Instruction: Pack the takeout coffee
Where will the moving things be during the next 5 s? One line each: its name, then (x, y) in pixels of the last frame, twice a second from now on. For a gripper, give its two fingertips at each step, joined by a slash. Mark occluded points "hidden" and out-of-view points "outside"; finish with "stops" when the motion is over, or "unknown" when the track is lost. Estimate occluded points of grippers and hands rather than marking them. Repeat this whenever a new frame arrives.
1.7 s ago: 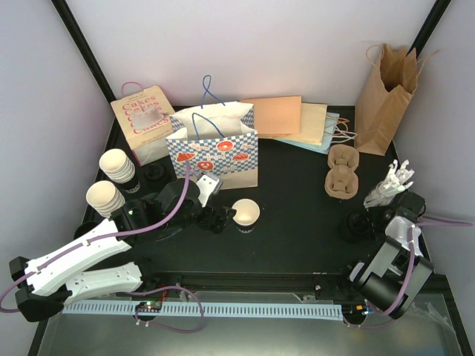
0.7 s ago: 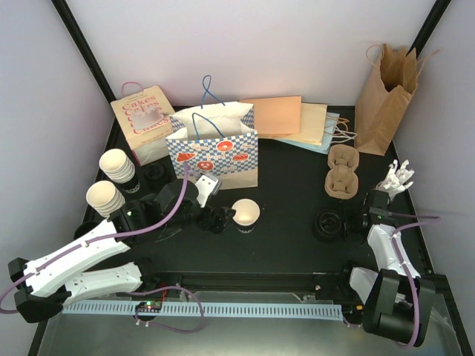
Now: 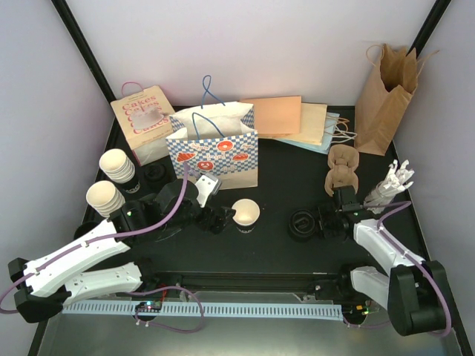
stack of black lids: (303, 225) (289, 227) (284, 228) stops
black cup lid: (303, 222) (289, 223) (284, 224) (284, 224) (284, 224) (284, 224) (284, 224) (284, 224) (284, 225) (282, 221) (272, 215)
robot's left gripper: (211, 196)/(235, 212) (210, 196)/(234, 212) (210, 196)/(234, 211) (208, 194)/(233, 210) (202, 190)/(228, 202) (194, 188)/(221, 197) stops
robot's right gripper: (312, 211)/(316, 229) (293, 214)/(298, 231) (306, 209)/(314, 230) (307, 186)/(328, 205) (276, 198)/(305, 199) (268, 220)/(296, 213) (267, 225)/(294, 217) (270, 226)/(295, 219) (272, 227)/(295, 221) (275, 221)/(297, 215) (261, 214)/(283, 207)

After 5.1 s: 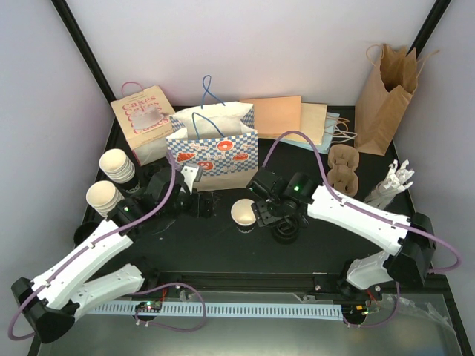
black cup lid: (270, 214) (253, 212) (246, 211) stops
robot's left gripper: (196, 191)/(221, 197) (205, 197)/(226, 200) (208, 200)/(222, 200) (215, 207)/(223, 206) (217, 208)/(224, 208) (218, 210)/(224, 209) (219, 210)/(225, 210) (218, 210)/(224, 209) (220, 209)/(226, 209) (225, 209)/(230, 209) (228, 209)/(232, 208)
robot's right gripper: (259, 215)/(281, 207) (244, 215)/(265, 206) (238, 213)/(259, 203) (235, 216)/(255, 204) (238, 214)/(257, 203) (236, 214)/(256, 202) stops

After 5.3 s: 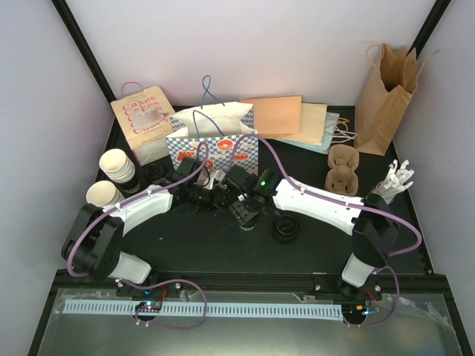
paper coffee cup: (247, 214) (248, 214) (247, 214) (244, 216) (243, 218) (243, 222) stops
black cup lid: (247, 210) (248, 210) (247, 210) (244, 212) (243, 215) (243, 218) stops
robot's left gripper: (231, 207)/(236, 206) (233, 208)/(238, 206) (229, 205)/(235, 204) (226, 200)/(235, 199) (230, 205)/(237, 204) (229, 204)/(237, 204) (228, 200)/(236, 200) (225, 206)/(244, 219) (231, 207)/(252, 224) stops
robot's right gripper: (238, 216)/(255, 203) (240, 216)/(257, 203) (240, 216)/(256, 202) (236, 219)/(252, 203) (233, 221)/(253, 202) (234, 217)/(256, 197) (240, 224)/(261, 206) (251, 213)/(270, 205) (258, 210)/(270, 209) (257, 212)/(267, 211) (257, 216)/(265, 216)

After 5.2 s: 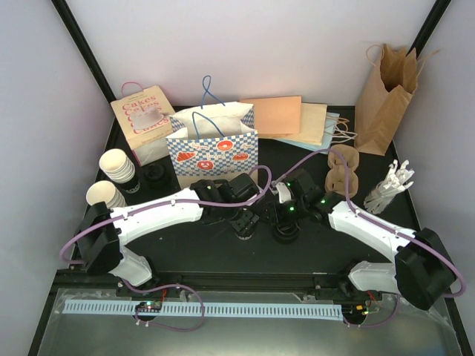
robot's right gripper: (257, 218)/(264, 218) (256, 219)/(262, 219) (256, 218)/(262, 218) (258, 210)/(264, 211) (257, 210)/(263, 211) (252, 206)/(258, 207) (247, 205)/(252, 205) (252, 207)/(259, 206) (257, 211)/(263, 210) (263, 221)/(273, 220) (268, 216)/(279, 215)

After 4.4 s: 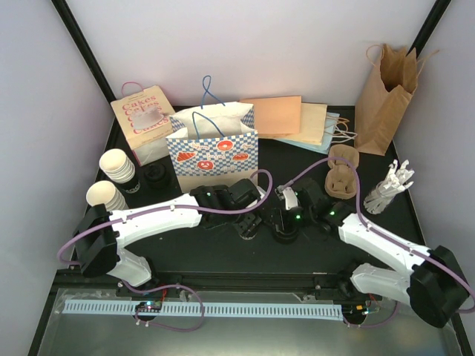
robot's left gripper: (240, 210)/(256, 224) (239, 207)/(259, 225) (236, 205)/(258, 223) (219, 189)/(244, 203) (191, 189)/(216, 194) (193, 194)/(214, 197) (187, 187)/(209, 189) (196, 200)/(215, 200) (202, 212)/(218, 211) (201, 212)/(217, 210) (203, 220)/(218, 216)
robot's right gripper: (262, 222)/(271, 221) (268, 216)/(278, 215) (269, 216)/(283, 214) (271, 211)/(287, 207) (271, 203)/(291, 195) (266, 201)/(290, 190) (265, 174)/(290, 162) (250, 177)/(273, 156) (242, 172)/(264, 146) (225, 169)/(237, 140) (218, 159)/(229, 131)

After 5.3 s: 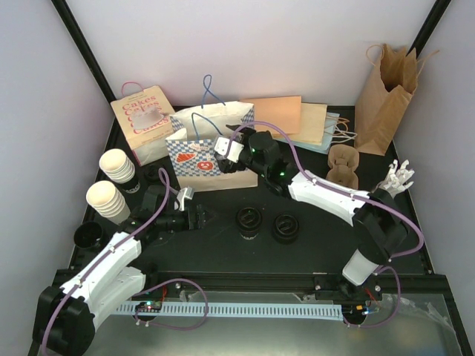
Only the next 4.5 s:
robot's left gripper: (203, 219)/(218, 216) (207, 217)/(220, 214) (213, 220)/(225, 218) (222, 221)/(230, 220) (226, 223)/(233, 222) stops
robot's right gripper: (216, 154)/(228, 126) (236, 165)/(257, 139) (256, 190)/(281, 175) (243, 222)/(261, 204) (240, 225)/(258, 206) (240, 227)/(257, 210) (241, 226)/(257, 210) (241, 226)/(257, 211) (241, 221)/(260, 211) (241, 221)/(259, 211)

